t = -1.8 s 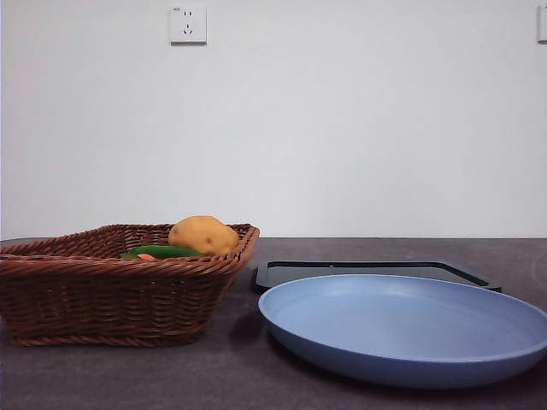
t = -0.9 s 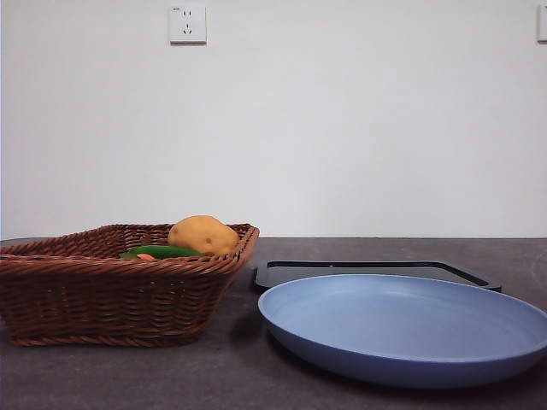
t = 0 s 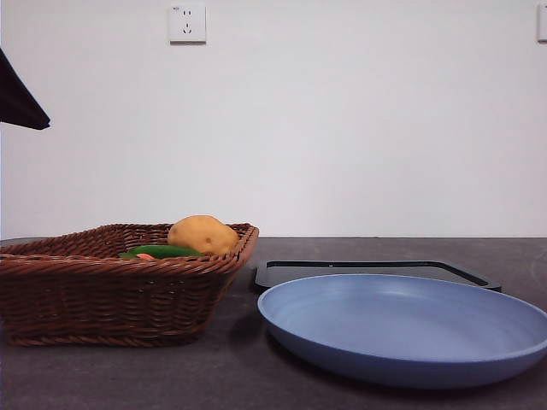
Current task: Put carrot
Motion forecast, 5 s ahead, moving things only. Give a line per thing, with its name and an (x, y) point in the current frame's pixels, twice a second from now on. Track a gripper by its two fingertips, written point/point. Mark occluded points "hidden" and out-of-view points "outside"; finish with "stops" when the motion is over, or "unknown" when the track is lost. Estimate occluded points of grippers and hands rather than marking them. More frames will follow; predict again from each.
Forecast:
toy carrot with green leaves: (132, 278) (132, 278) (132, 278) (132, 278) (130, 278) (150, 222) (305, 92) (360, 186) (380, 243) (357, 248) (337, 249)
blue plate: (405, 329) (405, 329) (410, 294) (421, 242) (426, 225) (426, 224) (426, 224) (426, 225) (441, 261) (402, 258) (370, 259)
left gripper: (50, 121)/(46, 127) (66, 109)/(41, 133) (94, 113)/(50, 155) (140, 190)/(82, 221) (157, 275)/(96, 289) (206, 227)/(171, 237) (368, 66)/(346, 107) (414, 186)/(374, 176) (427, 163)/(378, 167) outside outside
right gripper: outside (510, 327)/(532, 348) (517, 295)/(529, 312) (532, 241)/(538, 256) (539, 223)/(544, 238) (538, 221)/(544, 237) (538, 221)/(544, 237) (538, 221)/(544, 237) outside (447, 243)/(454, 247) (436, 249)/(449, 255)

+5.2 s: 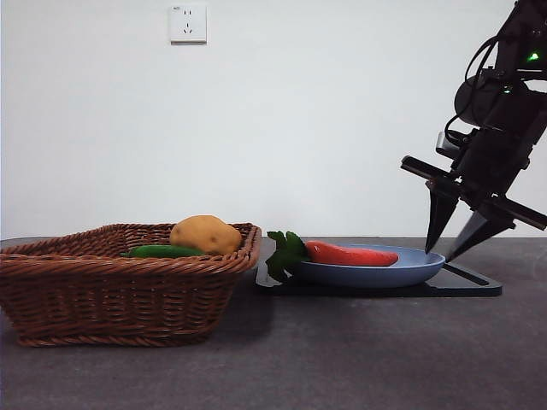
left gripper: outside outside (190, 65)/(187, 67) (43, 48)/(38, 53) outside outside outside outside outside outside outside
right gripper: (426, 253)/(445, 261) (456, 166)/(479, 175) (489, 81)/(494, 83) (506, 91)/(510, 96) (507, 94)/(512, 100) (508, 95)/(512, 101) (508, 95)/(512, 101) (508, 95)/(512, 101) (524, 83)/(527, 88) outside outside

